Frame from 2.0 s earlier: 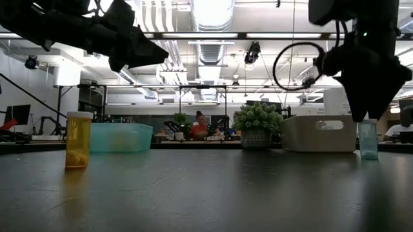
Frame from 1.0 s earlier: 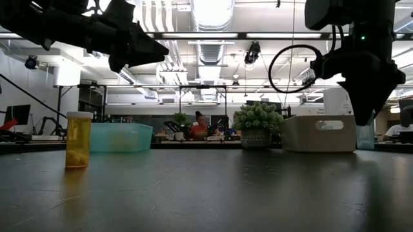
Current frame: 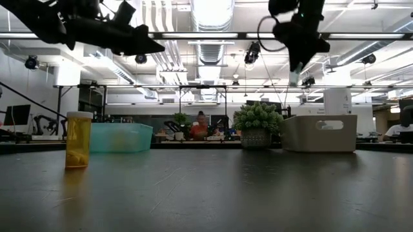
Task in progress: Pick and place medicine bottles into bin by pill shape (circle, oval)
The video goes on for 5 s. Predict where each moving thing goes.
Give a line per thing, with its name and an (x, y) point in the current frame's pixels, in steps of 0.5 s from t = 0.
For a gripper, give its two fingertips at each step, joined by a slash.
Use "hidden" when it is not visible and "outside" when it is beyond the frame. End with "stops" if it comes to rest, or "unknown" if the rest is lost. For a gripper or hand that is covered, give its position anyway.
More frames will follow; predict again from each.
teal pill bottle: (295, 74) (312, 101) hidden hidden hidden hidden hidden hidden hidden hidden hidden
left gripper: (166, 49)/(163, 50) (158, 43)/(156, 44) (161, 34)/(159, 36) (158, 32)/(156, 34) (162, 35)/(159, 38) (172, 26)/(171, 35) (171, 5)/(172, 17) (179, 1)/(180, 14) (189, 4)/(189, 18) stops
right gripper: (291, 72)/(298, 71) (308, 105)/(316, 104) (310, 130)/(318, 129) (305, 131)/(315, 131) (288, 111)/(296, 111) (231, 49)/(248, 62) (232, 34)/(245, 39) (251, 35)/(258, 37) (258, 36)/(264, 39) (253, 41)/(258, 46) (256, 22)/(257, 26)

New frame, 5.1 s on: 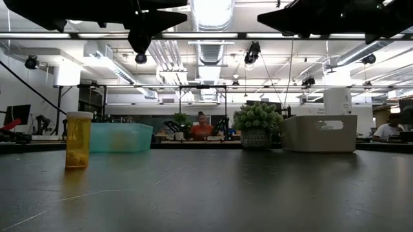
amber pill bottle: (78, 140) (78, 140) (78, 140) (78, 140) (78, 140) (92, 126) (133, 97) (183, 75) (188, 72) (194, 68) (203, 54)
left gripper: (188, 2)/(187, 17) (186, 17)/(181, 35) (135, 52)/(123, 59) (83, 87)/(65, 83) (87, 120)/(71, 117) (97, 114)/(88, 116) (135, 86)/(131, 89) (181, 66)/(180, 71) (185, 63)/(184, 68) (192, 59)/(190, 63) (193, 40)/(190, 46)
right gripper: (257, 17)/(257, 21) (270, 3)/(271, 7) (270, 4)/(271, 7) (270, 4)/(270, 8) (270, 4)/(270, 8) (270, 6)/(270, 11) (261, 31)/(263, 32) (238, 84)/(245, 75) (196, 72)/(197, 86) (188, 72)/(193, 82) (196, 59)/(201, 67)

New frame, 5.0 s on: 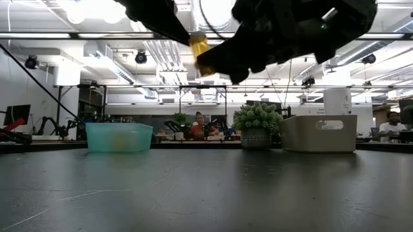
amber pill bottle: (203, 54) (244, 24) (243, 28) (243, 28) (244, 30) (240, 36) (230, 63) (230, 63) (230, 63) (243, 69) (275, 85)
left gripper: (193, 40)/(190, 46) (201, 10)/(199, 23) (237, 7)/(230, 24) (250, 18)/(239, 33) (248, 23)/(242, 30) (244, 29)/(238, 36) (236, 57)/(232, 63) (236, 57)/(232, 62) (236, 56)/(232, 62) (230, 52)/(226, 59) (214, 42)/(211, 51)
right gripper: (196, 59)/(201, 67) (237, 26)/(241, 34) (236, 30)/(240, 38) (236, 30)/(240, 38) (237, 32)/(241, 39) (240, 32)/(241, 44) (239, 35)/(237, 46) (231, 43)/(234, 53) (230, 46)/(234, 53) (241, 55)/(245, 60) (270, 74)/(274, 77)

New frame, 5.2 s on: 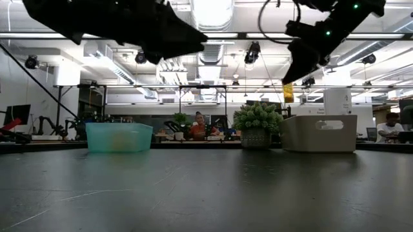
amber pill bottle: (288, 91) (290, 98) (293, 106) hidden hidden hidden hidden hidden hidden hidden hidden
left gripper: (208, 38)/(205, 48) (203, 36)/(200, 46) (198, 35)/(196, 45) (197, 34)/(195, 44) (197, 34)/(195, 44) (198, 31)/(195, 43) (197, 29)/(194, 49) outside outside outside outside
right gripper: (282, 81)/(286, 84) (285, 89)/(290, 91) (287, 96)/(295, 98) (284, 119)/(292, 121) (281, 124)/(292, 127) (282, 106)/(292, 108) (272, 54)/(277, 59) (266, 27)/(270, 34) stops

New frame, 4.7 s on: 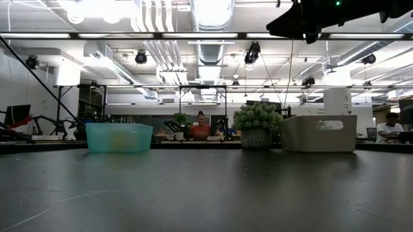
clear pill bottle: hidden hidden hidden hidden (31, 71) (93, 69) (125, 64) (111, 73) (113, 86) (117, 99) (116, 109)
left gripper: outside outside outside outside (50, 66)/(32, 69) (107, 63)/(92, 64) (136, 61)/(124, 62) (121, 73)/(111, 72) (121, 87)/(112, 86) (124, 101)/(116, 99) (124, 110)/(115, 109)

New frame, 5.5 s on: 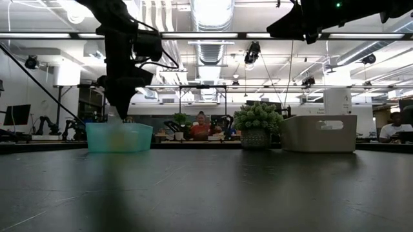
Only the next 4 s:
clear pill bottle: (116, 119) (115, 121) (114, 122) (114, 128) (114, 136) stops
left gripper: (123, 120)/(115, 118) (122, 121)/(114, 119) (121, 123)/(113, 121) (123, 121)/(116, 119) (125, 119)/(119, 117) (142, 93)/(136, 92) (150, 86)/(146, 84) (159, 82)/(156, 86) (174, 57)/(172, 61)
right gripper: (267, 28)/(270, 35) (267, 29)/(270, 36) (267, 29)/(270, 37) (267, 29)/(270, 37) (267, 29)/(270, 37) (266, 38)/(270, 44) (259, 61)/(262, 64) (248, 49)/(252, 52) (267, 52)/(273, 63)

